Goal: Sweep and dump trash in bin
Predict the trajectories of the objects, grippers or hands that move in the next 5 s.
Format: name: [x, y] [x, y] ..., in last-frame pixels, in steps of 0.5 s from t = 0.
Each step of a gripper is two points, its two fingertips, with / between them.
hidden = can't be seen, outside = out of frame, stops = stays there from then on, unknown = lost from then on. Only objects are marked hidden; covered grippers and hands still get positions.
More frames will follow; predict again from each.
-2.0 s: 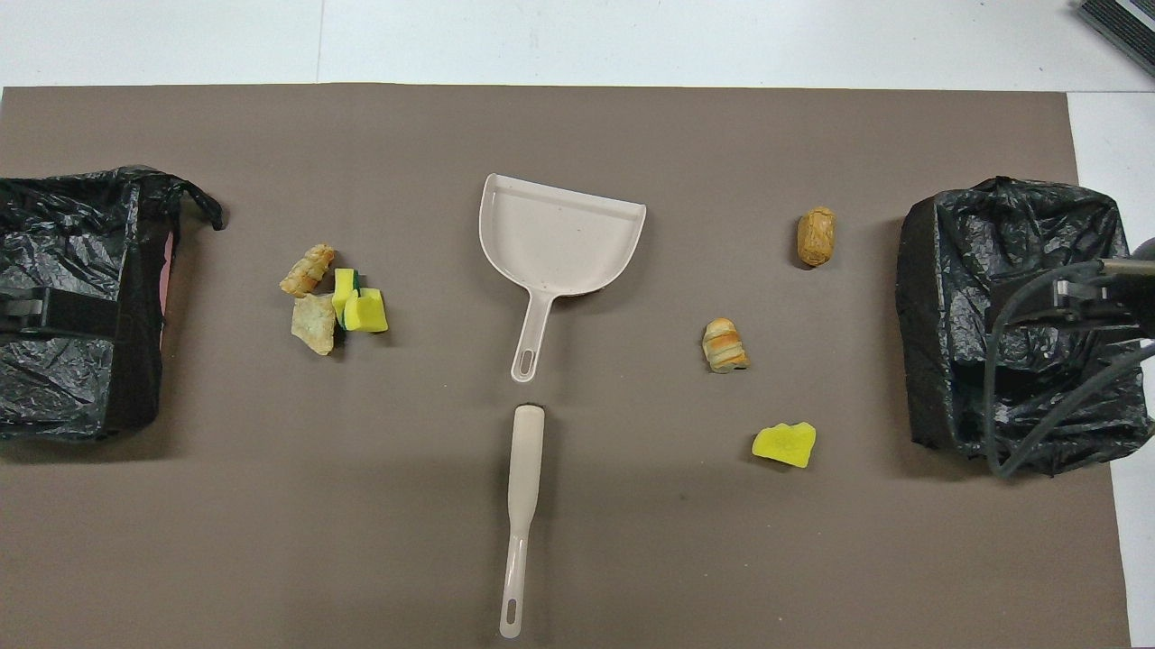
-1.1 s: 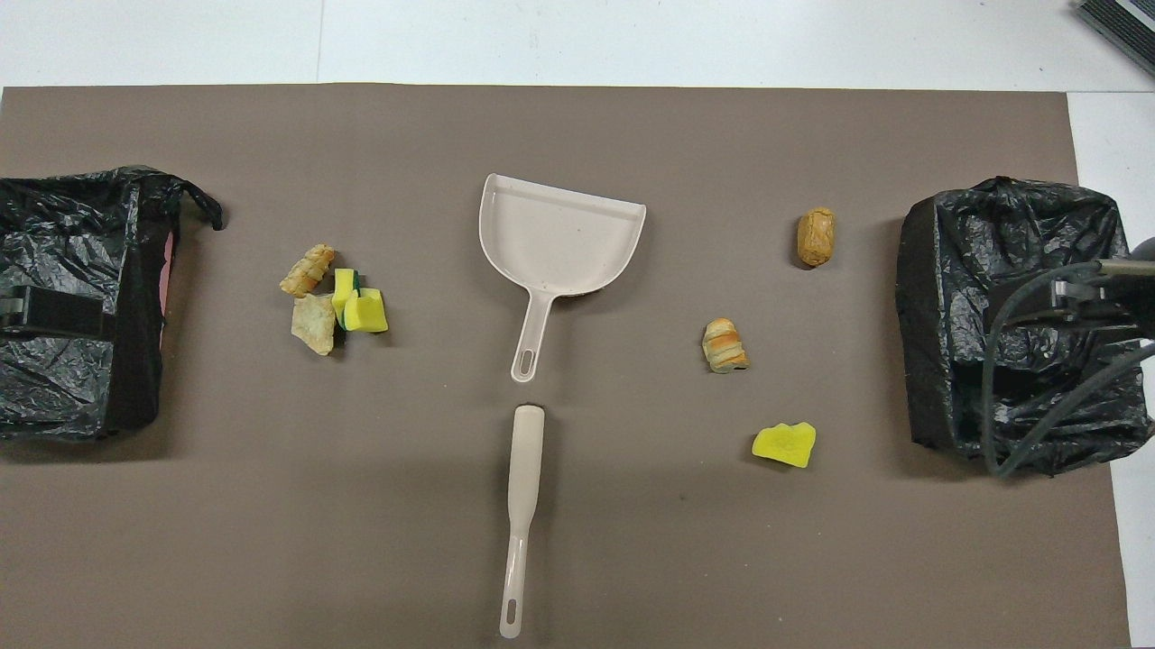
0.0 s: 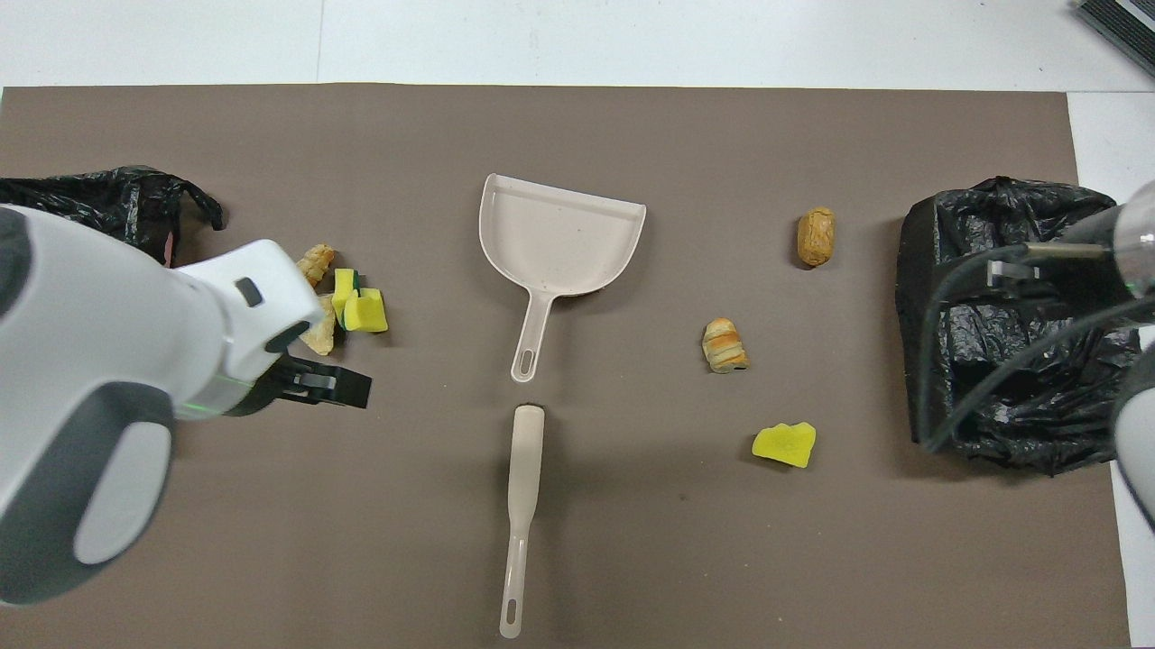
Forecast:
beige dustpan: [556, 258] [556, 258] [556, 258] [556, 258] [556, 258] [556, 258] [555, 257] [550, 250] [543, 236] [538, 233] [538, 225]
beige hand brush: [522, 514] [522, 514] [522, 514] [522, 514] [522, 514] [520, 515] [450, 527] [332, 521] [253, 407] [219, 361] [244, 362]
robot's left gripper: [357, 393]/[268, 379] [494, 497]/[417, 472] [525, 571]/[456, 546] [538, 560]/[473, 537] [536, 554]/[480, 535] [515, 545]/[497, 538] [453, 547]/[435, 540] [323, 559]/[301, 552] [252, 439]/[230, 438] [236, 388]/[216, 390] [250, 390]/[230, 393]
robot's right gripper: [1034, 302]/[929, 293] [821, 279]/[734, 268] [669, 287]/[594, 274] [605, 283]/[539, 273] [574, 310]/[511, 305] [569, 310]/[513, 306] [566, 318]/[518, 315] [552, 309]/[530, 307] [556, 293]/[533, 294] [564, 285]/[541, 290] [586, 272]/[565, 282]

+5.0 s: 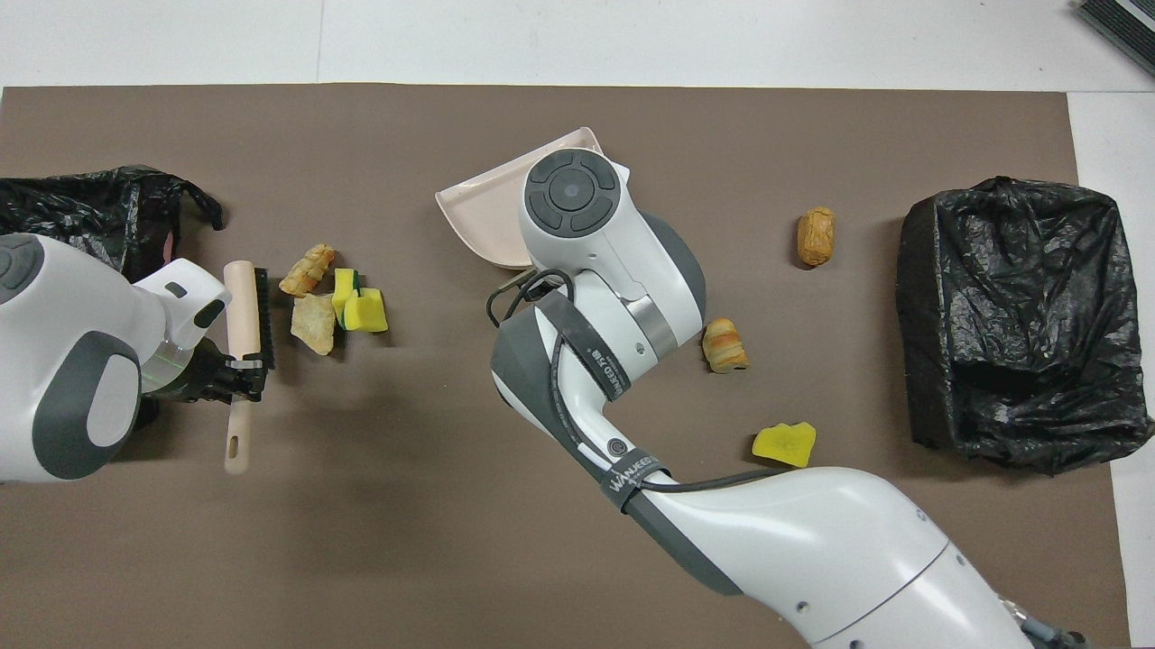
beige dustpan: [538, 225] [548, 222] [560, 224] [572, 234] [567, 272] [560, 289] [565, 291] [572, 292] [577, 292] [593, 290] [608, 285]
beige hand brush: [244, 362] [274, 366] [273, 355] [249, 329] [265, 337] [300, 343] [387, 361] [454, 382] [467, 380] [486, 382] [440, 350]
golden ridged pastry piece: [309, 270] [313, 270] [319, 270] [319, 270] [316, 270] [337, 269] [386, 274] hidden hidden [532, 336] [534, 346]
pale bread chunk: [314, 323] [319, 323] [324, 323] [323, 323] [323, 323] [343, 325] [419, 315] [474, 285] [487, 281] [520, 279] [525, 276]
yellow and green sponge: [359, 303] [362, 301] [366, 299] [366, 299] [366, 299] [380, 300] [449, 313] [490, 323] [507, 330] [527, 317] [525, 312]
robot's left gripper: [250, 390]/[230, 393] [288, 392]/[269, 396] [281, 379]/[261, 383] [261, 357]/[241, 358] [280, 369]/[261, 370] [321, 374]/[303, 374] [408, 390]/[390, 390] [464, 411]/[446, 410] [506, 418]/[487, 416] [487, 405]/[467, 403] [426, 373]/[407, 373]
robot's right gripper: [586, 272]/[565, 282] [605, 260]/[587, 274] [621, 252]/[606, 269] [642, 263]/[633, 283] [630, 275]/[627, 297] [632, 281]/[629, 303] [633, 280]/[631, 302] [639, 277]/[638, 300] [649, 274]/[649, 296] [660, 269]/[660, 291] [680, 262]/[681, 284]

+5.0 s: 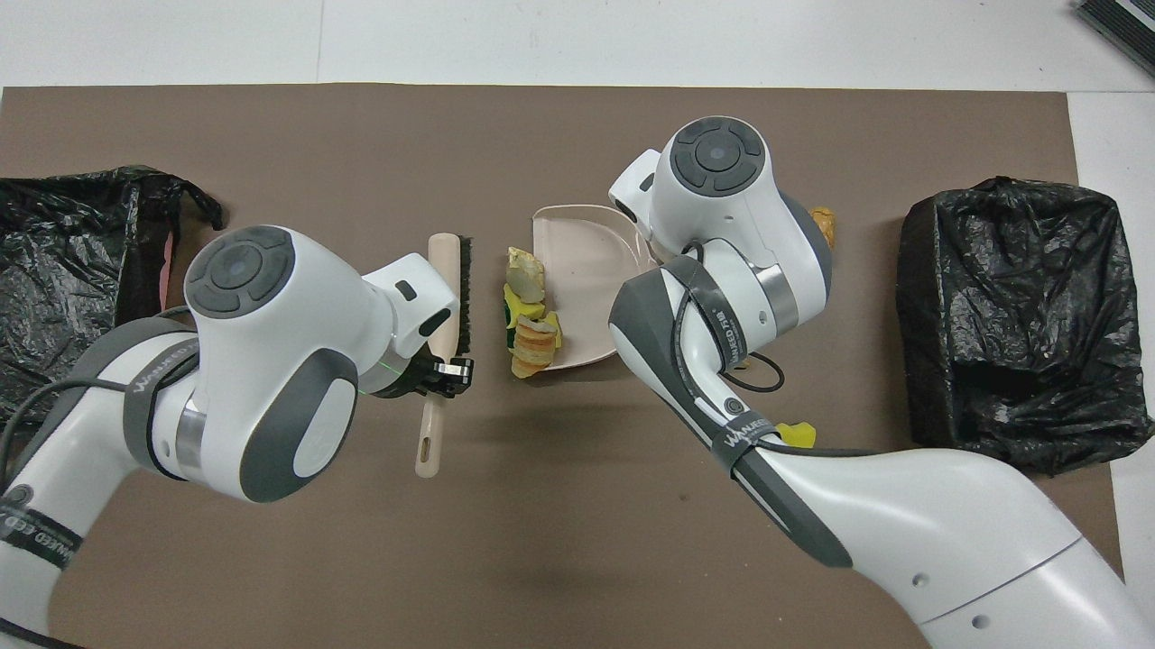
beige dustpan: [608, 285] [619, 289] [627, 294] [634, 296] [635, 294] [629, 292] [620, 295] [619, 296] [619, 297] [625, 299] [668, 269]
beige hand brush: [440, 350] [442, 373] [516, 406] [554, 381] [556, 344] [488, 303] [503, 329] [541, 362] [522, 359] [469, 334] [357, 349]
golden ridged pastry piece: [534, 346] [543, 352] [561, 356] [595, 354] [617, 341] [600, 339] [587, 347] [600, 352] [603, 359] [611, 362] [656, 334]
pale bread chunk: [525, 276] [531, 278] [540, 277] [549, 264] [558, 274] [552, 270] [555, 281] [570, 287] [574, 288] [578, 290] [617, 256]
yellow and green sponge: [525, 312] [532, 317] [550, 316] [588, 304] [590, 312] [568, 306] [565, 327] [593, 334] [587, 332] [590, 335] [626, 305]
robot's left gripper: [426, 373]/[407, 373] [470, 417]/[452, 419] [533, 436]/[515, 437] [569, 411]/[551, 412] [568, 379]/[548, 378] [486, 336]/[468, 331] [498, 357]/[481, 351] [539, 397]/[520, 393] [523, 393]/[504, 391] [483, 370]/[463, 370] [359, 377]/[337, 377]
robot's right gripper: [680, 262]/[681, 284] [690, 264]/[692, 285] [706, 267]/[710, 288] [712, 266]/[716, 287] [715, 265]/[719, 286] [704, 269]/[707, 290] [693, 276]/[695, 297] [693, 276]/[695, 297] [694, 275]/[697, 296] [699, 274]/[702, 295] [744, 245]/[747, 268]

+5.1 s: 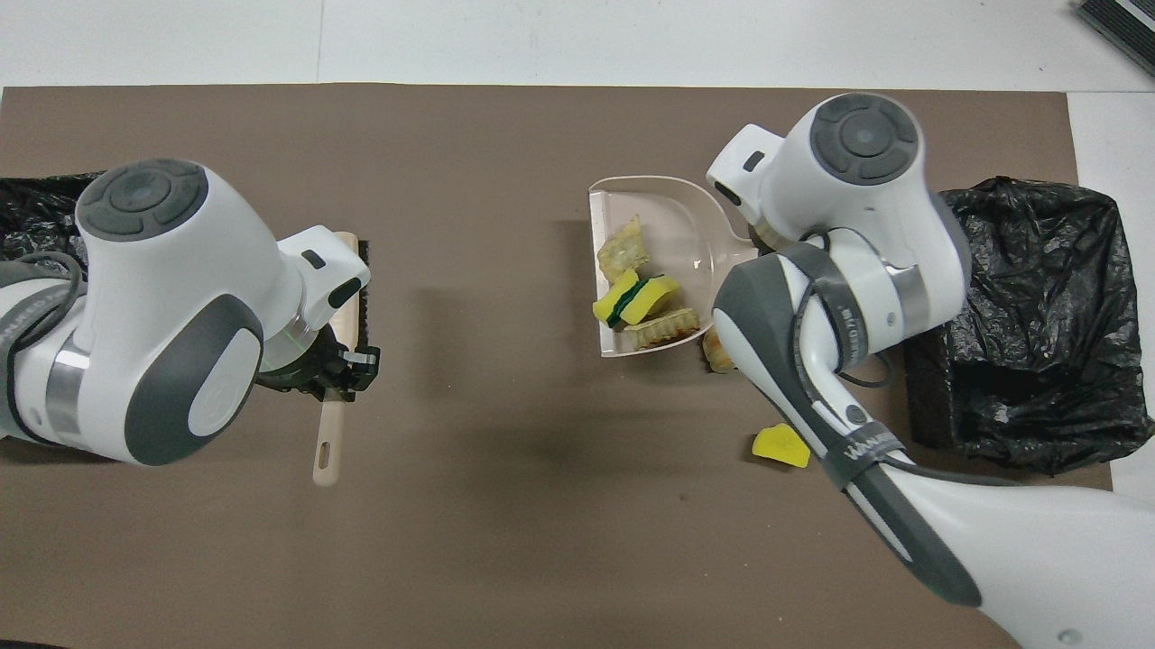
beige dustpan: [677, 263] [857, 219] [1036, 242] [1129, 288] [1123, 303] [1129, 303] [1141, 303] [1150, 282] [1126, 251] [967, 225] [805, 202]
beige hand brush: [337, 353] [442, 432] [514, 477] [519, 492] stops
golden ridged pastry piece: [664, 328] [833, 296] [1009, 319] [1101, 364] [1079, 376] [1039, 386] [989, 407] [991, 410] [994, 413] hidden hidden
pale bread chunk: [624, 249] [798, 203] [974, 224] [1069, 271] [1065, 288] [1046, 286] [1012, 274] [1014, 278] [1014, 278] [1014, 278] hidden
yellow and green sponge: [633, 299] [801, 258] [979, 280] [1075, 326] [1060, 337] [1043, 336] [1027, 334] [1021, 337] [1021, 337] [1021, 337] hidden
robot's left gripper: [347, 389]/[324, 390] [421, 464]/[400, 465] [541, 509]/[522, 511] [529, 520]/[511, 522] [533, 496]/[490, 500] [463, 423]/[393, 424] [332, 398]/[258, 390] [233, 376]/[146, 363] [194, 329]/[95, 314] [171, 318]/[72, 307] [175, 321]/[77, 310]
robot's right gripper: [764, 237]/[766, 261] [947, 204]/[945, 232] outside outside outside outside outside outside outside [1108, 234]/[1095, 265] [891, 259]/[867, 280]

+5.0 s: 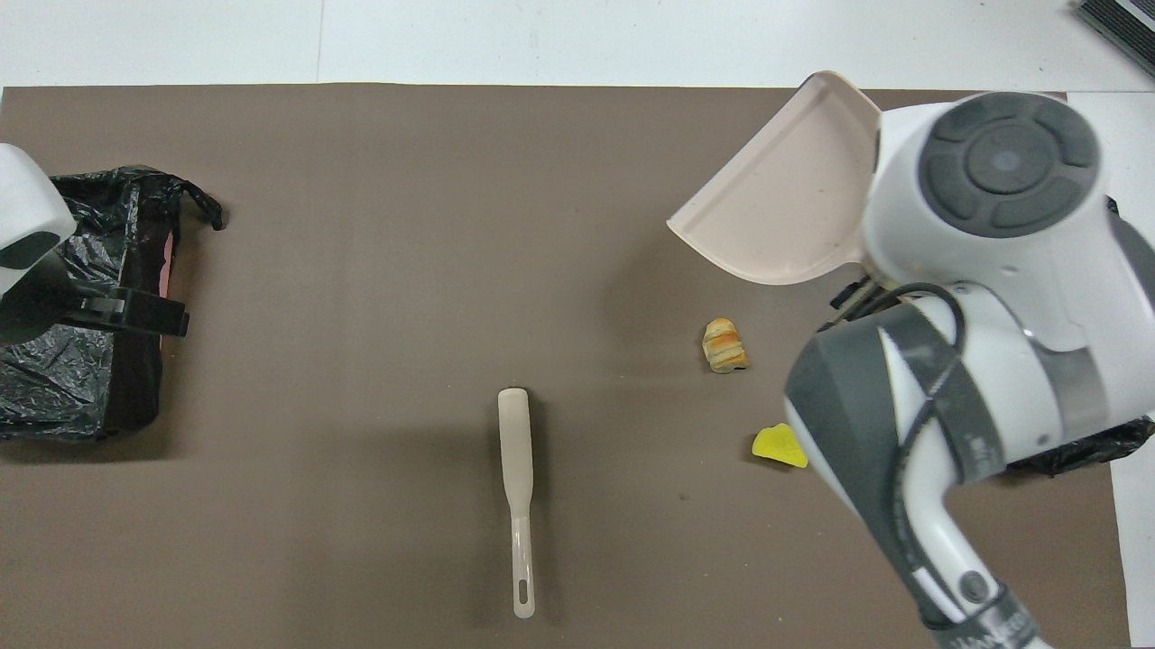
beige dustpan: [805, 202] [635, 212] [549, 243] [510, 270] [505, 285] stops
robot's left gripper: [175, 321]/[77, 310] [171, 320]/[72, 309] [172, 321]/[72, 310] [172, 322]/[73, 311] [172, 322]/[73, 311] [174, 324]/[75, 313] [174, 324]/[75, 313] [182, 308]/[84, 296] [271, 256]/[183, 242] [449, 284]/[370, 277] [552, 377]/[484, 369]
robot's right gripper: [891, 259]/[867, 280] [666, 294]/[639, 300] [553, 312]/[529, 313] [524, 334]/[500, 336] [520, 347]/[497, 348] [520, 346]/[497, 348] [532, 325]/[499, 326] [626, 255]/[557, 247] [834, 200]/[748, 173] [1015, 276]/[905, 247] [1054, 340]/[942, 315]

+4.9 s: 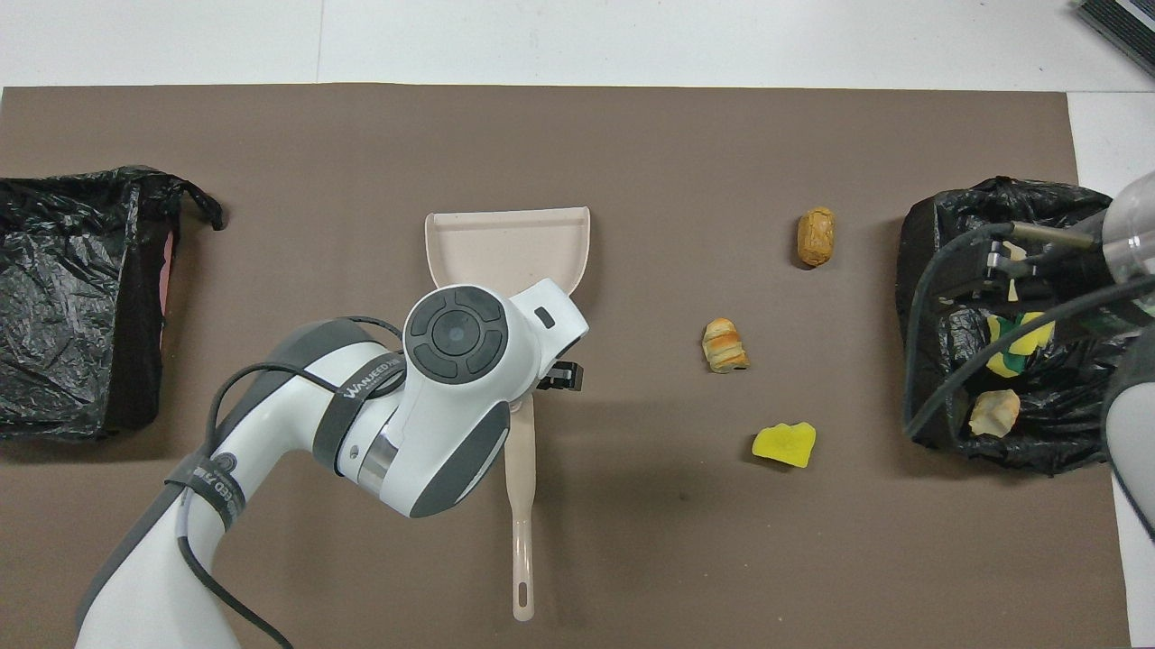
beige dustpan: [509, 285] [509, 285] [509, 285] [513, 280] [488, 242] [435, 215] [386, 241] [362, 268] [350, 288] stops
robot's left gripper: [553, 374]/[484, 365] [541, 355]/[474, 349] [538, 345]/[473, 336] [516, 342]/[490, 339] [472, 310]/[449, 301] [377, 272]/[358, 254] [305, 277]/[296, 254] [271, 297]/[266, 273] [261, 314]/[257, 290] stops
robot's right gripper: [1057, 327]/[945, 302] [1071, 362]/[961, 341] [1074, 340]/[964, 322] [1076, 333]/[966, 315] [1075, 331]/[965, 313] [1075, 330]/[966, 312] [1074, 330]/[965, 312] [992, 345]/[885, 334] [745, 426]/[653, 418] [610, 534]/[530, 531] [552, 567]/[486, 567]

